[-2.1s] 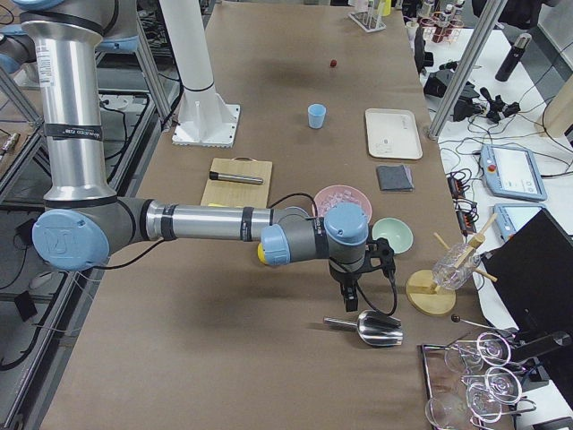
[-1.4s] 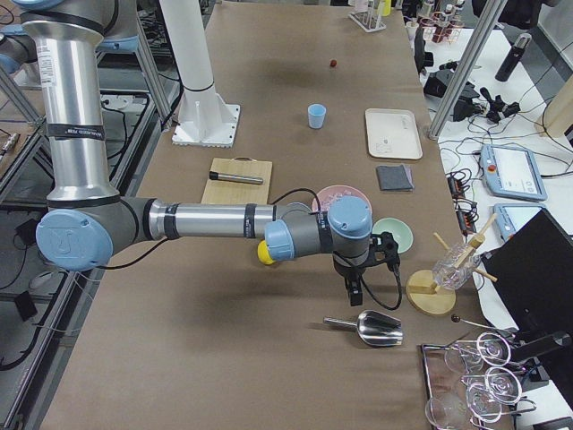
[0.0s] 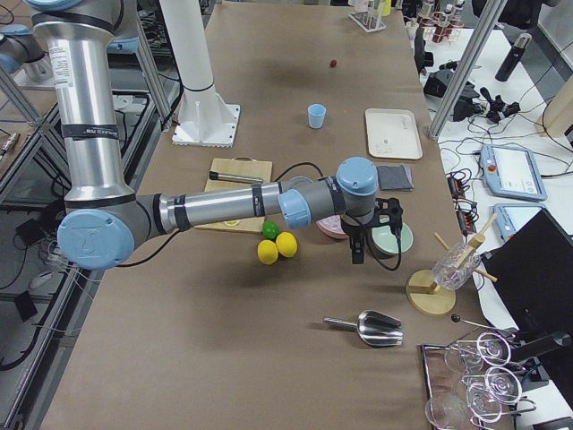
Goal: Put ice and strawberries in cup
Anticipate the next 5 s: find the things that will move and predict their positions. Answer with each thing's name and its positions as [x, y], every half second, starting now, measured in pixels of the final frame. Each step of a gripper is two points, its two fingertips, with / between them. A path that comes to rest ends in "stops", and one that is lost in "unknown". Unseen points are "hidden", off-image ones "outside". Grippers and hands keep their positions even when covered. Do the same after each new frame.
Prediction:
robot's right gripper: [355, 231]/[357, 258] [356, 185]/[355, 208] [349, 181]/[347, 200] [338, 194]/[336, 213] [328, 201]/[326, 221] [324, 202]/[321, 221] [323, 202]/[320, 221] [322, 205]/[320, 221] [322, 207]/[321, 219] [322, 207]/[321, 217] [322, 204]/[321, 214]

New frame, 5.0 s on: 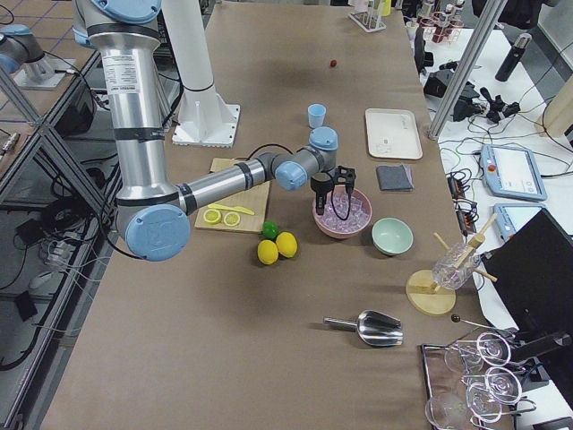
clear ice cube: [320, 214] [330, 191] [340, 167] [340, 140] [330, 118] [321, 111] [314, 106] [312, 108] [312, 110] [312, 111] hidden
robot's right gripper: [322, 204]/[321, 214] [331, 192]/[330, 201] [347, 162]/[346, 171] [344, 129]/[342, 137] [330, 105]/[328, 113] [319, 98]/[317, 106] [316, 99]/[315, 105] [315, 101]/[314, 108] [314, 101]/[312, 108] [315, 103]/[313, 110] [318, 99]/[316, 111]

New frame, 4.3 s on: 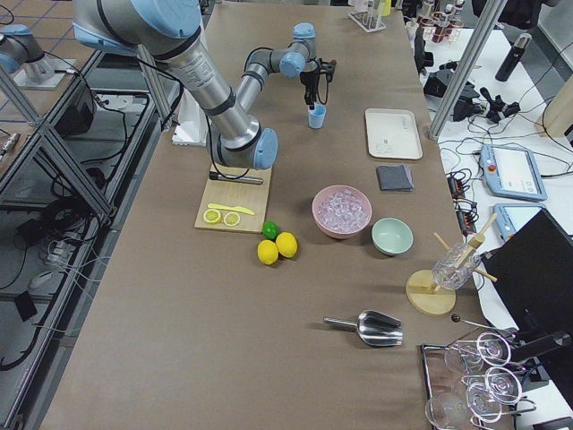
robot's right gripper: [314, 103]/[312, 109] [316, 103]/[314, 110] [324, 95]/[321, 110] [338, 102]/[337, 118] [341, 148]/[343, 165] [327, 193]/[333, 210] [322, 206]/[330, 223] [328, 202]/[336, 218] [328, 209]/[336, 225] [326, 211]/[334, 225] [325, 214]/[332, 227]

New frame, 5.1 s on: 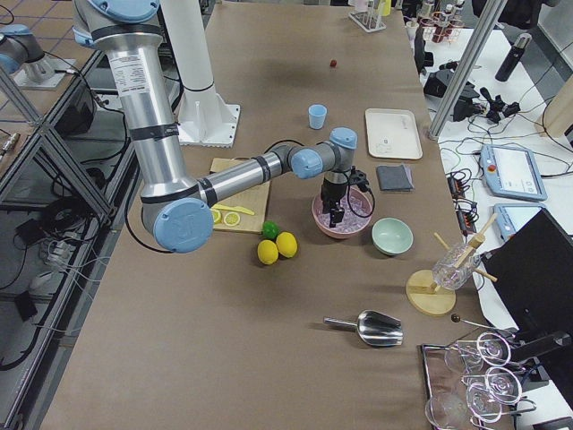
clear ice cube: [328, 221] [327, 222] [327, 222] [329, 213] [334, 195] [338, 177] [331, 149] [325, 121] [321, 108] [320, 110] hidden
robot's right gripper: [325, 214]/[332, 227] [325, 217]/[331, 228] [326, 218]/[330, 226] [327, 219]/[330, 224] [331, 208]/[334, 214] [339, 174]/[342, 180] [335, 135]/[337, 140] [325, 107]/[325, 112] [320, 101]/[320, 106] stops

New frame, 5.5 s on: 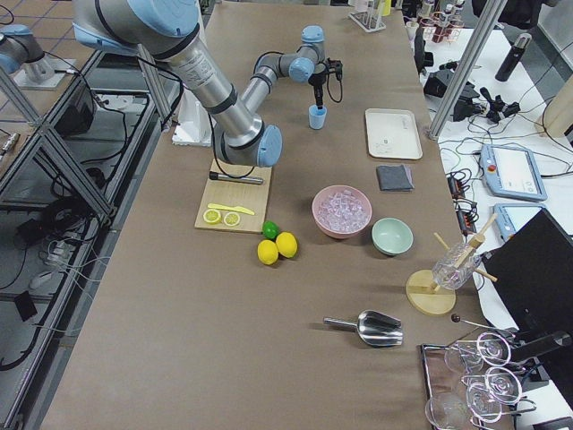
robot's right gripper: [319, 99]/[320, 109] [332, 99]/[334, 110] [351, 129]/[354, 142] [362, 169]/[366, 184] [348, 200]/[353, 216] [328, 202]/[334, 219] [321, 202]/[327, 219] [316, 204]/[323, 221] stops

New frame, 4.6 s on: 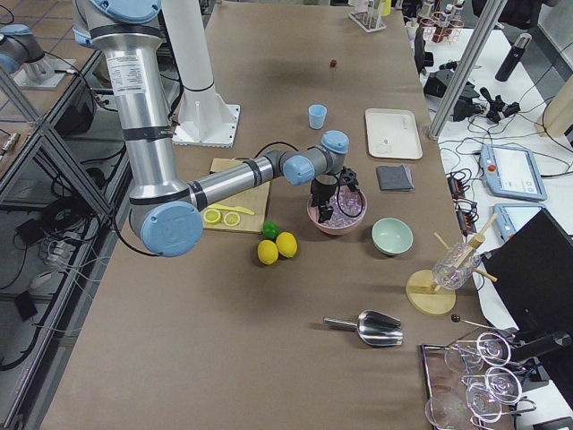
clear ice cube: hidden hidden [322, 221] [324, 218] [326, 211] [329, 204] [333, 177] [338, 143] [328, 123] [325, 118] [323, 113]
robot's right gripper: [314, 207]/[321, 222] [316, 208]/[323, 223] [317, 212]/[324, 227] [318, 214]/[325, 228] [321, 215]/[323, 221] [327, 206]/[329, 212] [341, 170]/[344, 174] [338, 140]/[339, 145] [328, 118]/[330, 123] [320, 101]/[320, 105] [320, 100]/[320, 104]

